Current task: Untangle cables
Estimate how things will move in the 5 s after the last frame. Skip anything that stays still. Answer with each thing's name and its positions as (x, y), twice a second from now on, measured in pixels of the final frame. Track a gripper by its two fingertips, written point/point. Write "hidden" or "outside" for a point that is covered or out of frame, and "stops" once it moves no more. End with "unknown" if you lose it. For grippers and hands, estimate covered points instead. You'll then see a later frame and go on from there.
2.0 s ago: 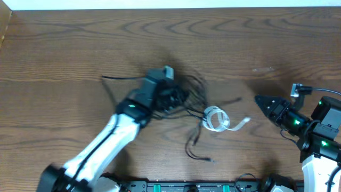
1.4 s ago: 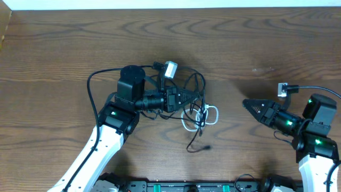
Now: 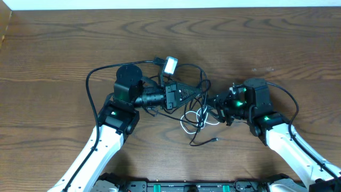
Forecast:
white cable: (197, 119) (196, 111) (214, 105) (234, 103) (256, 116) (247, 110) (186, 84) (191, 82) (197, 85) (199, 87) (201, 89)
black cable: (189, 108) (189, 108) (181, 117) (175, 124) (174, 123) (167, 111) (146, 105) (166, 101) (174, 103) (178, 105) (182, 107)
black cable: (191, 92) (190, 92) (184, 97) (178, 101) (176, 100) (163, 88) (137, 82) (157, 82) (166, 85) (170, 87) (174, 90)
robot's left gripper: (200, 91)/(201, 91) (200, 93)/(200, 93) (169, 112)/(170, 112) (154, 120)/(155, 120) (155, 117)/(157, 115) (144, 104)/(146, 102) (119, 104)/(120, 102) (155, 100)/(156, 100) (174, 109)/(174, 109) (176, 111)/(177, 110) (176, 111)/(177, 111)
robot's right gripper: (203, 101)/(205, 108) (202, 98)/(202, 98) (241, 72)/(241, 72) (318, 74)/(318, 74) (326, 96)/(326, 96) (331, 102)/(331, 102) (323, 108)/(323, 110) (263, 101)/(272, 107) (233, 104)/(238, 110) (209, 101)/(212, 107) (210, 95)/(210, 95)

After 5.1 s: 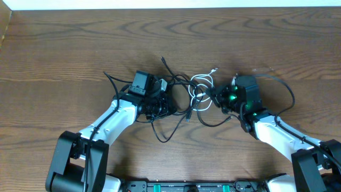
white cable: (201, 90) (240, 80) (274, 85) (271, 93) (242, 107) (237, 104) (232, 105) (231, 112) (226, 116) (223, 117) (234, 113)
black cable: (183, 107) (176, 111) (174, 114) (176, 116) (185, 116) (200, 117) (196, 117) (190, 121) (188, 121) (185, 120) (177, 114)
black cable: (175, 90) (175, 90) (179, 91) (184, 92) (190, 92) (197, 92) (197, 89) (202, 92) (203, 92) (202, 90) (191, 84)
robot's left gripper: (176, 111)/(176, 110) (161, 110)/(162, 109) (156, 110)/(157, 110) (157, 109)/(175, 96) (178, 124)/(193, 108) (198, 122)/(201, 119) (192, 114)/(193, 114) (193, 104)/(194, 104) (194, 102)/(195, 102) (189, 98)/(190, 98) (161, 83)/(162, 83)
robot's right gripper: (207, 89)/(207, 89) (244, 57)/(244, 57) (323, 65)/(323, 65) (322, 75)/(323, 78) (295, 87)/(303, 105) (274, 93)/(285, 109) (244, 100)/(260, 109) (219, 104)/(233, 103) (211, 109)/(220, 109) (214, 111)/(214, 111) (251, 119)/(251, 119)

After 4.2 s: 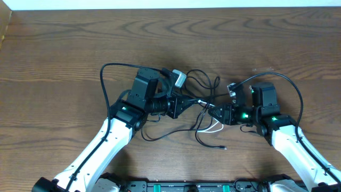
white cable: (224, 117) (223, 117) (242, 110) (277, 91) (314, 70) hidden hidden hidden (338, 65) (338, 78) (336, 85)
black cable: (188, 121) (184, 119) (172, 111) (168, 108) (169, 109) (173, 111) stops
black cable: (202, 91) (201, 89) (184, 81) (177, 79) (177, 80) (181, 81) stops
robot's left gripper: (193, 101)/(194, 101) (182, 93)/(183, 93) (155, 87)/(156, 87) (151, 104)/(152, 104) (156, 106)/(157, 106) (168, 107)/(169, 106) (166, 106)/(167, 106) (165, 104)/(166, 104) (164, 106)/(165, 105) (164, 105)/(166, 104) (162, 105)/(168, 102)
robot's right gripper: (210, 112)/(214, 112) (227, 115)/(227, 115) (252, 114)/(252, 114) (296, 84)/(296, 84) outside outside outside outside outside outside outside

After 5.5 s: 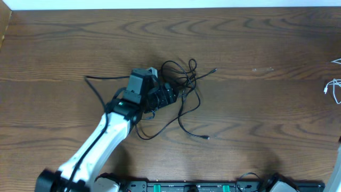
black cable: (174, 110) (185, 111) (196, 129) (190, 124) (181, 117) (184, 123) (182, 119) (180, 120) (212, 74) (234, 102) (195, 118)
black cable: (183, 79) (188, 82) (195, 103) (186, 100) (173, 95) (176, 102) (174, 100) (175, 97) (220, 55) (237, 109) (204, 106)
robot's left gripper: (163, 98)/(178, 92) (188, 102)/(189, 102) (199, 85)/(200, 85) (183, 78)/(184, 79) (176, 72)/(177, 72) (185, 80)/(186, 81) (185, 77)/(185, 78) (183, 76)/(184, 77) (200, 117)/(201, 118) (161, 129)/(162, 128) (132, 133)/(133, 132)
robot's right gripper: outside outside (325, 22)/outside (252, 25)/(277, 24) (206, 51)/(224, 44) (197, 86)/(211, 70) (194, 93)/(207, 79) (186, 103)/(191, 97) (251, 42)/(251, 42) (311, 43)/(311, 43) (329, 35)/(329, 35)

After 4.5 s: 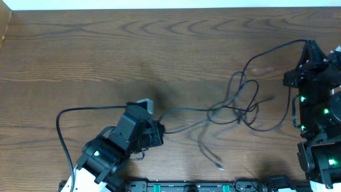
black cable: (237, 101) (195, 118) (198, 118) (199, 119) (201, 121) (191, 113) (169, 106) (164, 110) (173, 106) (184, 99) (199, 90)
black cable: (240, 109) (204, 106) (208, 106) (210, 105) (213, 105) (197, 96) (162, 89) (154, 102) (166, 106) (178, 106) (193, 96)
robot's left gripper: (164, 129)/(165, 129) (132, 133)/(133, 132) (137, 139)/(155, 124) (169, 114)/(184, 98) (184, 119)/(187, 117) (186, 102)/(187, 102) (164, 98)/(165, 98) (162, 97)/(163, 97) (170, 98)/(171, 99) (187, 101)/(188, 101) (182, 117)/(183, 117)
robot's right gripper: (310, 42)/(310, 42) (328, 35)/(328, 35) (304, 40)/(317, 40) (299, 41)/(315, 40) (298, 41)/(315, 40) (282, 47)/(297, 45) (221, 66)/(237, 60) (189, 95)/(202, 81) (180, 106)/(192, 89) (184, 98)/(187, 94) (231, 53)/(231, 53)

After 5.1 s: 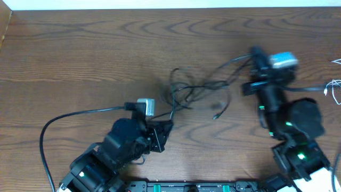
black cable: (202, 89) (207, 110) (255, 95) (261, 88) (268, 75) (249, 67) (229, 63) (229, 65) (241, 67) (250, 72) (254, 78)
black cable: (196, 94) (215, 97) (240, 109) (256, 115) (254, 115) (245, 106) (228, 95) (219, 91) (220, 90) stops
robot's left gripper: (173, 123)/(174, 123) (165, 127)/(167, 126) (134, 148)/(153, 138) (152, 141)/(171, 129) (202, 109)/(220, 105) (209, 111)/(228, 111) (214, 105)/(232, 106) (209, 107)/(228, 107) (204, 114)/(218, 113) (206, 117)/(207, 117) (196, 116)/(197, 116)
robot's right gripper: (254, 47)/(254, 47) (266, 53)/(266, 53) (322, 45)/(322, 45) (304, 52)/(309, 51) (294, 42)/(296, 42) (262, 10)/(262, 10) outside outside outside outside outside

